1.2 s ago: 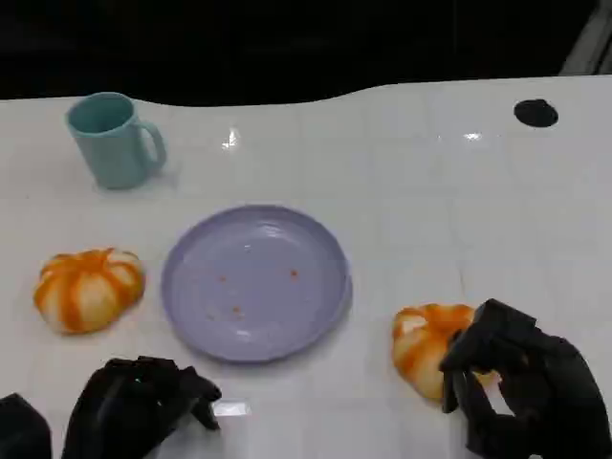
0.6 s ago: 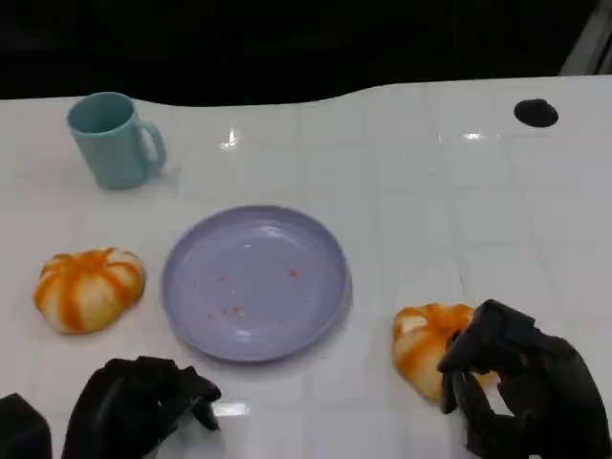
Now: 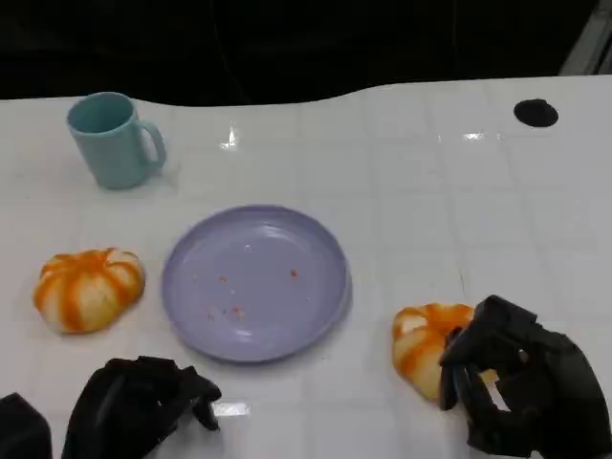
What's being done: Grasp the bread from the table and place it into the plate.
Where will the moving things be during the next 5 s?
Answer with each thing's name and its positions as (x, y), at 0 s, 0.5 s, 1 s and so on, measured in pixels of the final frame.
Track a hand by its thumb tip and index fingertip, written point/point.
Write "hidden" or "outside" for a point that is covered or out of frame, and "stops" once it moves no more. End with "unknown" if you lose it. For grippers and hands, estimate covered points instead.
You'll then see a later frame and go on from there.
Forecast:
orange striped bread roll: (447, 352) (447, 352) (447, 352) (446, 352) (445, 350) (443, 349) (434, 340) (421, 328) (389, 306) (337, 272) (307, 261)
right robot hand: (456, 369)/(441, 363) (437, 375)/(411, 340) (446, 397)/(402, 322) (453, 414)/(395, 309) (455, 410)/(399, 312) (457, 405)/(404, 315) (443, 386)/(401, 317) (427, 369)/(394, 314) (400, 352)/(369, 293) (350, 320)/(322, 258) (320, 307)/(286, 247)

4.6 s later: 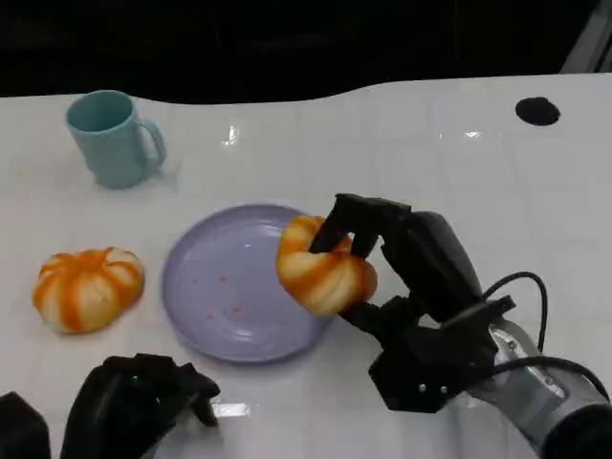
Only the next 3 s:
orange striped bread roll: (325, 265) (302, 260) (273, 240) (251, 294) stops
left robot hand: (215, 425)/(218, 390) (221, 421)/(226, 386) (223, 417)/(229, 382) (226, 423)/(230, 389) (228, 426)/(233, 391) (230, 428)/(236, 394) (232, 431)/(238, 396)
right robot hand: (339, 313)/(311, 251) (315, 306)/(280, 247) (295, 282)/(258, 206) (296, 297)/(261, 222) (350, 322)/(319, 273) (404, 347)/(378, 324) (457, 372)/(436, 375)

